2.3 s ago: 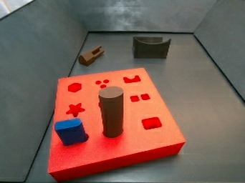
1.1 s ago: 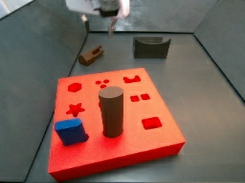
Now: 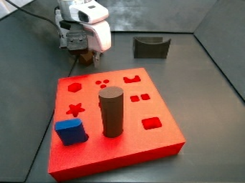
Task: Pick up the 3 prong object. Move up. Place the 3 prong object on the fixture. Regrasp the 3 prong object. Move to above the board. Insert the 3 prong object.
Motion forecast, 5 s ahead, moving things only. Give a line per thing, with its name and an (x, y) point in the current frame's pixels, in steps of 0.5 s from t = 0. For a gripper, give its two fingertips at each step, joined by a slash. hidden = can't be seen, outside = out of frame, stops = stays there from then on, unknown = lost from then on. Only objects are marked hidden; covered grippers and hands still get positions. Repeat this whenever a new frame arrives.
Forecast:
brown three-prong object: (91, 56) (91, 56) (91, 56) (91, 54) (91, 44) (90, 32) (87, 17) (87, 9) (93, 8) (103, 10) (116, 8)
gripper: (97, 66)/(80, 59) (91, 65)/(84, 62) (92, 64)/(84, 61) (91, 62)/(83, 59) (89, 51)/(81, 48) (89, 39)/(80, 37) (86, 25)/(78, 22) (85, 11)/(76, 9) (99, 14)/(87, 14) (111, 16)/(99, 16) (126, 15)/(113, 16)

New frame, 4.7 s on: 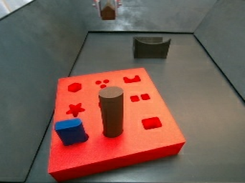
brown three-prong object: (108, 11) (121, 7) (132, 4) (141, 5) (150, 7) (152, 17) (151, 35) (151, 37) (151, 39) stops
gripper: (117, 16)/(104, 17) (130, 11)/(118, 12) (140, 6)/(128, 7) (149, 5)/(137, 5) (160, 5)/(148, 5) (160, 17)/(149, 17) (159, 36)/(148, 35) (159, 37)/(149, 37) (168, 32)/(144, 31) (172, 13)/(146, 12) (176, 1)/outside

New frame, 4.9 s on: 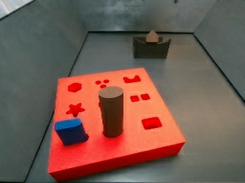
brown three-prong object: (151, 41) (151, 41) (151, 41) (151, 41) (151, 41) (151, 41) (151, 41) (151, 41) (151, 41) (151, 41) (152, 29)
gripper: (176, 2)/(148, 0) (176, 2)/outside (175, 2)/outside (173, 1)/outside outside outside outside (165, 18)/(140, 17) (162, 33)/(140, 33) (157, 41)/(144, 41) (156, 31)/(146, 31)

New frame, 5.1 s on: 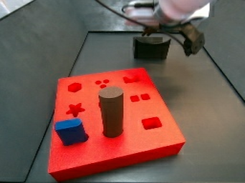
brown three-prong object: (152, 26) (152, 10) (152, 1) hidden hidden hidden hidden (114, 0) (109, 6) (108, 27) (106, 48)
gripper: (156, 28)/(146, 29) (157, 10)/(145, 11) outside outside outside outside outside outside outside (120, 31)/(105, 25) (116, 50)/(103, 43)

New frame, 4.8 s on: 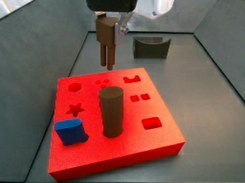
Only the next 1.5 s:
brown three-prong object: (107, 42) (105, 57) (101, 62) (103, 62)
gripper: (118, 44)/(104, 37) (115, 61)/(103, 55) (113, 65)/(101, 58) (112, 67)/(102, 59)

